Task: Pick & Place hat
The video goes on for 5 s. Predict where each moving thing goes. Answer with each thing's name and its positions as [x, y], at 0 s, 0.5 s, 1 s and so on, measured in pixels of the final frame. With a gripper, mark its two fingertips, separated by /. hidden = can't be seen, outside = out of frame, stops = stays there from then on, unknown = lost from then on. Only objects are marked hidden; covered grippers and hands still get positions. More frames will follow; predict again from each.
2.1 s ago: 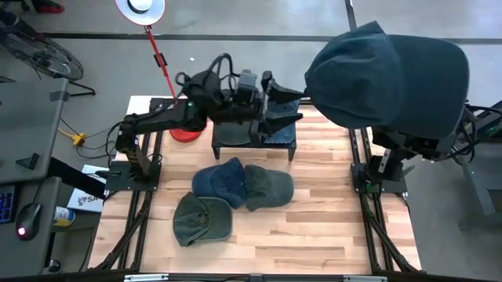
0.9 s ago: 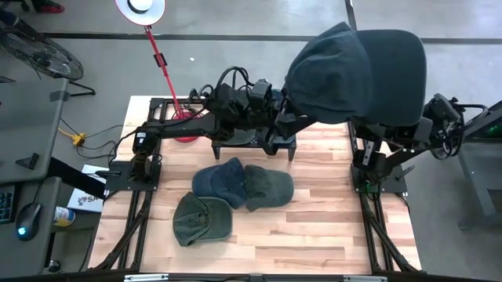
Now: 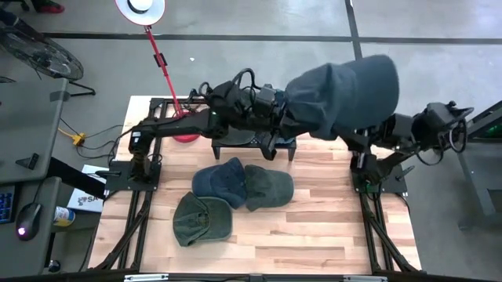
dark blue baseball cap: [342, 97] [311, 127] [275, 167] [234, 193] [228, 196] [222, 200] [234, 209] [258, 194] [253, 195] stops
robot's left gripper: [319, 126]/[319, 126] [288, 142]/[288, 142] [260, 180]/[260, 180] [249, 195]/[249, 195] [238, 205]/[238, 205] [226, 210]/[226, 210] [236, 225]/[236, 225] [255, 209]/[255, 209] [250, 206]/[250, 206] stops
robot's right gripper: [330, 128]/[333, 113] [325, 171]/[322, 157] [328, 184]/[324, 170] [320, 179]/[317, 165] [281, 188]/[278, 175] [266, 192]/[261, 180] [267, 197]/[260, 185] [265, 188]/[261, 176] [265, 185]/[260, 174] [264, 190]/[256, 174] [258, 192]/[250, 175]

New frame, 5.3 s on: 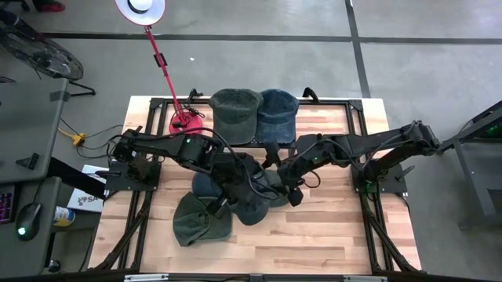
dark blue baseball cap: [252, 195] [253, 191] [254, 190] [255, 187] [256, 187] [257, 179] [261, 171] [273, 146] [279, 126] [278, 118] [277, 109]
robot's left gripper: [248, 203]/[248, 203] [250, 198]/[250, 198] [250, 198]/[250, 198] [251, 198]/[250, 198] [256, 193]/[254, 197] [256, 186]/[254, 191] [256, 168]/[252, 181] [242, 124]/[244, 138] [227, 104]/[231, 118] [215, 93]/[220, 106] [215, 83]/[220, 95]
robot's right gripper: [257, 190]/[250, 175] [257, 187]/[251, 172] [256, 183]/[252, 174] [255, 182]/[255, 181] [256, 183]/[256, 183] [265, 173]/[265, 173] [273, 161]/[273, 161] [286, 132]/[286, 132] [307, 91]/[307, 91] [286, 89]/[286, 89] [278, 88]/[278, 88]

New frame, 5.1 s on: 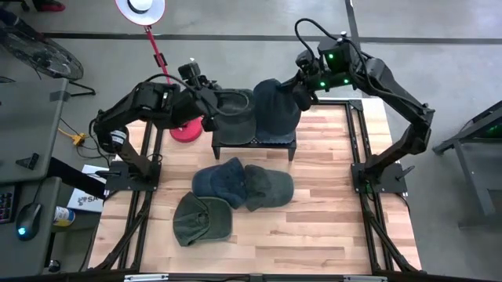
robot's left gripper: [215, 81]/[220, 94] [209, 70]/[215, 82] [202, 59]/[208, 70] [200, 56]/[206, 67] [201, 57]/[208, 68] [202, 58]/[209, 69] stops
robot's right gripper: [277, 89]/[277, 89] [276, 91]/[276, 90] [276, 92]/[276, 92] [272, 92]/[272, 92] [274, 89]/[274, 89] [277, 84]/[277, 84] [277, 85]/[277, 85] [276, 87]/[276, 87] [274, 90]/[274, 90] [274, 89]/[276, 86] [282, 84]/[288, 75]

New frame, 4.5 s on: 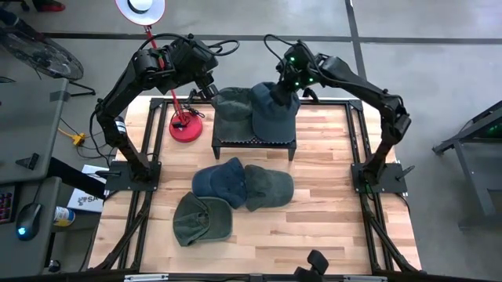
robot's left gripper: [205, 60]/[211, 71] [205, 60]/[211, 71] [212, 92]/[217, 101] [222, 128]/[226, 138] [229, 182]/[231, 194] [212, 242]/[212, 255] [211, 252]/[211, 264] [216, 247]/[218, 259] [239, 274]/outside [269, 263]/[270, 277] [326, 273]/outside
robot's right gripper: [274, 89]/[276, 86] [282, 84]/[288, 75] [307, 95]/[311, 84] [324, 116]/[326, 103] [325, 130]/[324, 116] [325, 138]/[323, 123] [325, 150]/[322, 136] [327, 158]/[323, 142] [330, 164]/[324, 148] [330, 163]/[325, 148] [334, 170]/[329, 154]

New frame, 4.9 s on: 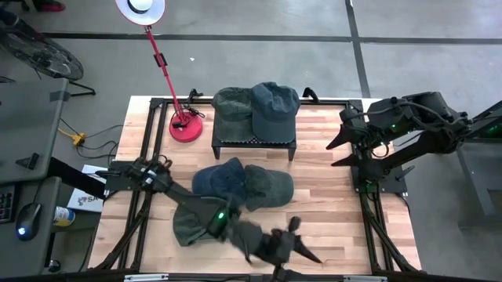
green baseball cap: [202, 219] [202, 219] [202, 219] [202, 219] [202, 219] [202, 219] [202, 219] [202, 219] [202, 219] [202, 219] [220, 237]
robot's left gripper: [321, 268]/outside [317, 263]/[302, 278] [324, 142]/[327, 158] [255, 162]/[262, 175] [227, 225]/[228, 238] [202, 243]/[205, 255] [189, 252]/[195, 262] [177, 250]/[183, 260] [182, 238]/[187, 247] [191, 236]/[194, 240] [206, 250]/[207, 250]
robot's right gripper: [331, 166]/[327, 151] [345, 188]/[338, 173] [344, 231]/[338, 216] [345, 244]/[339, 230] [341, 243]/[335, 229] [338, 241]/[333, 227] [337, 241]/[333, 227] [333, 237]/[328, 222] [332, 236]/[328, 222] [330, 235]/[327, 220] [329, 233]/[326, 219]

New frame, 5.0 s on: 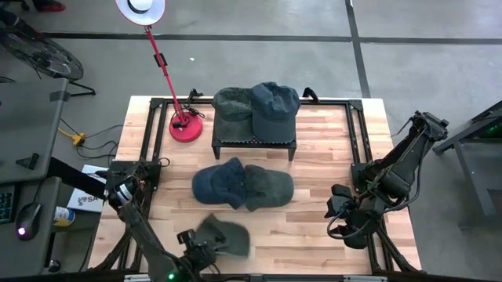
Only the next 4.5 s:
green baseball cap: [220, 237] [253, 234] [280, 208] [305, 183] [313, 164] [302, 150] [291, 136] [288, 125] [288, 118] [288, 115]
robot's left gripper: [206, 250]/[207, 250] [231, 234]/[231, 234] [249, 198]/[249, 198] [277, 179]/[277, 179] [293, 182]/[293, 182] [310, 176]/[310, 176] [297, 142]/[297, 142] [295, 120]/[295, 120] stops
robot's right gripper: [329, 233]/[326, 219] [334, 238]/[330, 224] [313, 234]/[308, 218] [302, 226]/[296, 207] [317, 190]/[315, 168] [323, 165]/[322, 145] [327, 179]/[328, 159] [316, 175]/[323, 158] [318, 171]/[317, 164] [311, 156]/[305, 154]

